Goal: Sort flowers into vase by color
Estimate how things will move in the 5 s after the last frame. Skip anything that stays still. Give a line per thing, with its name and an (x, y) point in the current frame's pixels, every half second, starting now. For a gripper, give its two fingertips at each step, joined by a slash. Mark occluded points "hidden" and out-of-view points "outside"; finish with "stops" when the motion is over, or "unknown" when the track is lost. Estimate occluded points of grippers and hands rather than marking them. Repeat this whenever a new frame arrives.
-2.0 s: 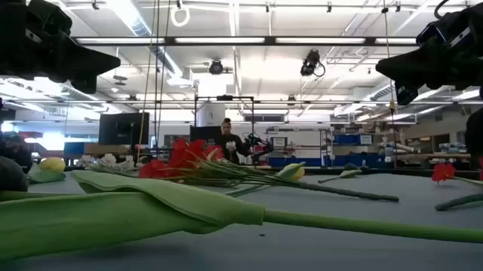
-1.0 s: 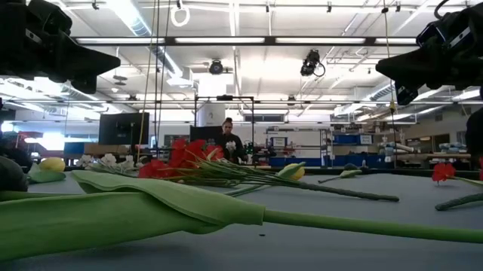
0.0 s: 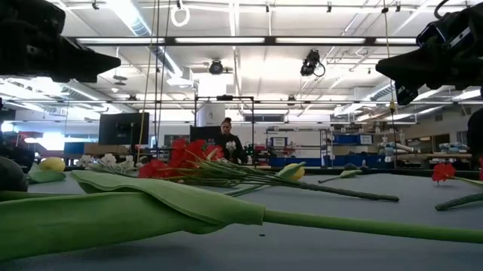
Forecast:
white flower bunch: (240, 169) (240, 169) (240, 169) (240, 169) (240, 169) (240, 169) (240, 169) (240, 169) (240, 169) (233, 140) (226, 82)
robot's left gripper: (119, 63)/(118, 62) (124, 68)/(123, 68) (126, 55)/(126, 54) (117, 69)/(118, 68) (121, 71)/(123, 68) (131, 78)/(134, 69) (133, 103)/(137, 94) (133, 110)/(138, 101) (129, 114)/(135, 106) (130, 112)/(136, 103) (139, 78)/(143, 68)
robot's right gripper: (379, 65)/(376, 68) (378, 65)/(376, 69) (371, 51)/(370, 56) (357, 69)/(357, 74) (310, 95)/(313, 98) (289, 131)/(295, 133) (285, 157)/(290, 158) (283, 175)/(285, 174) (285, 182)/(285, 182) (276, 144)/(276, 145) (268, 92)/(268, 92)

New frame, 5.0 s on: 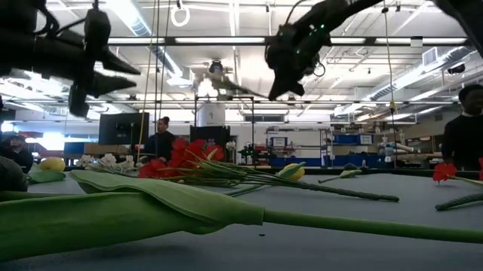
white flower bunch: (225, 85) (237, 33) (247, 5) (254, 2) (251, 2) (245, 6) (243, 9) (243, 14) (271, 11) (309, 8) (379, 6)
robot's left gripper: (138, 82)/(142, 71) (181, 38)/(190, 22) (234, 21)/(241, 1) (248, 10)/outside outside (252, 18)/(252, 17) (252, 18)/(252, 17) (250, 29)/(250, 25) (217, 39)/(219, 25) outside outside
robot's right gripper: (268, 95)/(268, 95) (269, 49)/(269, 49) (265, 15)/(265, 15) (263, 10)/(263, 10) (259, 10)/(259, 11) (269, 11)/(272, 30) outside/(249, 4) outside/(230, 1) (262, 6)/(262, 7) outside outside

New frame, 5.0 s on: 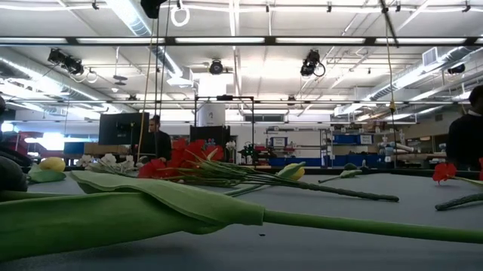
white flower bunch: (384, 6) (465, 8) hidden hidden hidden hidden hidden hidden hidden hidden hidden

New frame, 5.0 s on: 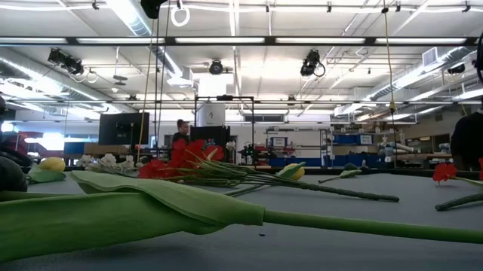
white flower bunch: (113, 168) (113, 168) (113, 168) (113, 168) (113, 168) (113, 168) (113, 168) (113, 168) (113, 168) (132, 154) (180, 119)
robot's left gripper: outside outside outside outside outside outside outside (123, 123)/(147, 113) (100, 166)/(128, 160) (98, 181)/(123, 177) (143, 169)/(145, 169)
robot's right gripper: outside outside outside outside (249, 2)/(262, 31) (243, 10)/(255, 36) (250, 34)/(263, 56) (266, 61)/(284, 81) (267, 51)/(282, 77) (269, 45)/(283, 72) (269, 43)/(283, 71)

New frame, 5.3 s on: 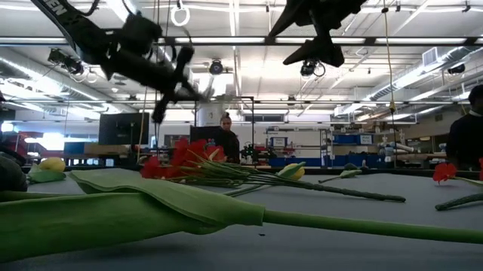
white flower bunch: (208, 98) (235, 21) (240, 8) (244, 9) (260, 11) (301, 10) hidden hidden hidden hidden hidden
robot's left gripper: (208, 102)/(209, 101) (231, 35)/(231, 34) (244, 5)/(244, 4) (245, 1)/outside (234, 13)/outside outside outside stops
robot's right gripper: (270, 36)/(284, 63) (255, 1)/(265, 29) outside/(257, 12) outside (258, 2)/(258, 3) outside outside outside outside outside outside

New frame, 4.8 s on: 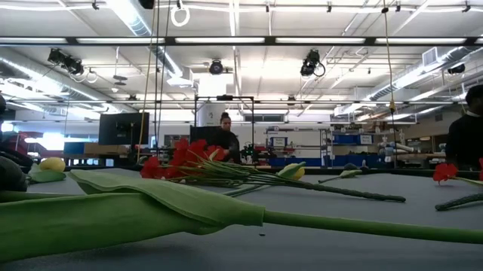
blue tulip: (346, 173) (346, 173) (346, 173) (346, 173) (346, 173) (346, 173) (346, 173) (346, 173) (343, 164) (332, 111) (370, 27)
robot's right gripper: outside outside outside (290, 48)/(302, 63) (292, 140)/(310, 148) (331, 167)/(345, 169) (337, 172)/(351, 174) (341, 183)/(352, 183) (337, 166)/(338, 166) (318, 107)/(319, 108) (335, 7)/(335, 8)

